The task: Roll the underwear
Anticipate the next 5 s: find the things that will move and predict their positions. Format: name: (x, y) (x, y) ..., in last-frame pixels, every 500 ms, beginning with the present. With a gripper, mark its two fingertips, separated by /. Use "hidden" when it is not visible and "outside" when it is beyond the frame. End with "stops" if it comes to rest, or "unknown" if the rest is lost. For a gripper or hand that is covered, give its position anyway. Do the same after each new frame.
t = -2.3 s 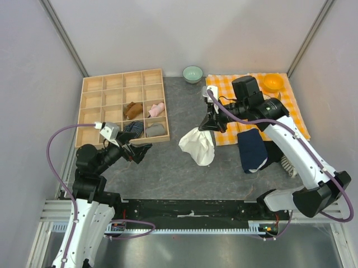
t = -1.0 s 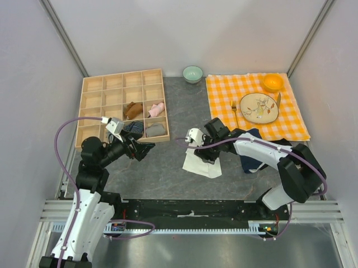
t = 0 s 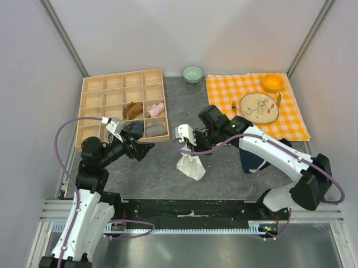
white underwear: (191, 164) (194, 164) (206, 160) (208, 159) (208, 159) (209, 159) (210, 159) (207, 157) (201, 153) (197, 154) (192, 157)
robot's left gripper: (143, 135)/(154, 143) (142, 136)/(153, 144) (143, 136)/(154, 144) (146, 137)/(156, 144) (164, 150)/(171, 155) (184, 180)/(193, 182) (196, 181)/(200, 182) (182, 165)/(182, 165) (191, 135)/(191, 135) (180, 128)/(184, 130) (160, 125)/(166, 128)
robot's right gripper: (192, 154)/(192, 154) (203, 139)/(203, 139) (218, 137)/(222, 128) (222, 184)/(215, 174) (222, 180)/(222, 180) (222, 180)/(222, 180) (222, 181)/(222, 181) (221, 185)/(221, 185) (192, 181)/(192, 181) (180, 176)/(178, 168) (212, 158)/(214, 152)

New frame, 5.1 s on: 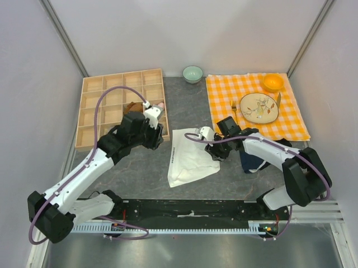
white underwear: (191, 157) (197, 161) (203, 165) (207, 168) (207, 168) (207, 166) (206, 163) (200, 160) (196, 157) (198, 155) (196, 160)
robot's left gripper: (156, 136)/(163, 139) (156, 140)/(162, 144) (163, 146)/(169, 150) (164, 175)/(170, 175) (169, 185)/(175, 186) (177, 188)/(182, 189) (183, 187)/(183, 187) (167, 179)/(167, 179) (162, 174)/(162, 174) (163, 171)/(163, 171) (157, 171)/(164, 174)
robot's right gripper: (213, 159)/(215, 153) (217, 160)/(217, 160) (225, 173)/(226, 166) (198, 143)/(201, 136) (197, 141)/(197, 141) (198, 135)/(198, 135) (199, 133)/(199, 133) (199, 128)/(199, 128) (202, 132)/(202, 132) (212, 128)/(212, 128) (202, 133)/(206, 129)

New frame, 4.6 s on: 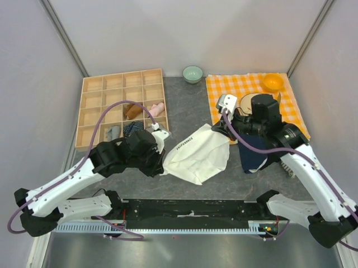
white underwear: (199, 155) (196, 161) (196, 161) (196, 161) (195, 161) (195, 162) (195, 162) (195, 162) (194, 163) (193, 165) (192, 166)
robot's left gripper: (163, 171)/(163, 171) (156, 168)/(164, 171) (141, 138)/(153, 143) (130, 131)/(144, 136) (130, 131)/(143, 136) (129, 131)/(143, 135) (129, 131)/(142, 136) (126, 131)/(141, 135) (117, 130)/(132, 133) stops
robot's right gripper: (212, 127)/(212, 127) (202, 133)/(206, 127) (184, 168)/(183, 158) (182, 174)/(182, 167) (180, 172)/(180, 166) (180, 171)/(180, 171) (179, 174)/(179, 171) (177, 173)/(177, 168) (177, 172)/(177, 172) (177, 172)/(177, 172) (177, 176)/(177, 175)

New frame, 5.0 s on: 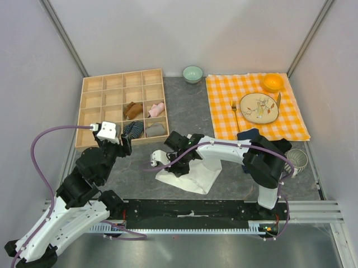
robot's left gripper: (116, 130)/(131, 133) (116, 130)/(131, 133) (117, 130)/(132, 133) (118, 130)/(132, 133) (118, 130)/(133, 133) (118, 130)/(133, 133) (118, 130)/(133, 133) (119, 130)/(133, 133) (123, 130)/(137, 134) stops
robot's right gripper: (177, 176)/(177, 175) (178, 180)/(177, 177) (179, 178)/(179, 177) (179, 179)/(179, 178) (178, 181)/(178, 181) (176, 191)/(176, 191) (175, 204)/(173, 201) (189, 155)/(189, 151) (205, 143)/(207, 139) (202, 145)/(203, 143) (203, 137)/(203, 137)

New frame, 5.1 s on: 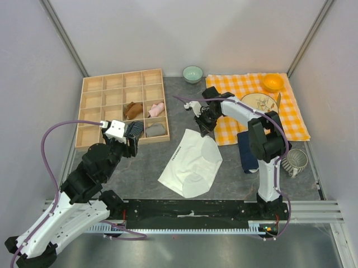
white underwear: (192, 165) (193, 160) (192, 164) (190, 168) (188, 172) (186, 175) stops
robot's left gripper: (124, 131)/(139, 135) (125, 131)/(139, 135) (125, 131)/(139, 135) (125, 131)/(139, 135) (125, 131)/(139, 135) (125, 131)/(139, 135) (125, 131)/(139, 135) (115, 130)/(130, 133) (114, 130)/(129, 133) (140, 137)/(154, 141) (157, 171)/(166, 171)
robot's right gripper: (202, 136)/(202, 136) (203, 130)/(203, 130) (197, 140)/(197, 140) (186, 155)/(186, 155) (180, 165)/(180, 165) (177, 172)/(177, 172) (176, 173)/(176, 173) (174, 176)/(174, 176) (175, 181)/(175, 176) (207, 163)/(209, 156) (206, 166)/(207, 159)

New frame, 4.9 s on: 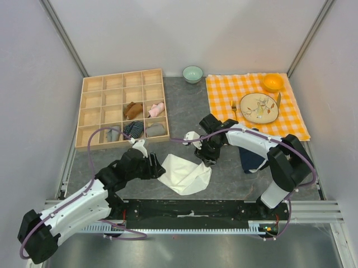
robot's left gripper: (155, 170)/(165, 170) (160, 176)/(167, 175) (162, 178)/(164, 178) (162, 174)/(162, 174) (158, 174)/(158, 174) (159, 175)/(159, 175) (157, 171)/(162, 170) stops
robot's right gripper: (206, 166)/(207, 158) (206, 166)/(207, 160) (207, 168)/(208, 162) (208, 165)/(208, 165) (214, 165)/(214, 165) (215, 178)/(214, 174) (207, 170)/(205, 164) (207, 170)/(204, 162) (206, 169)/(205, 166) (205, 178)/(205, 178) (208, 187)/(206, 181)

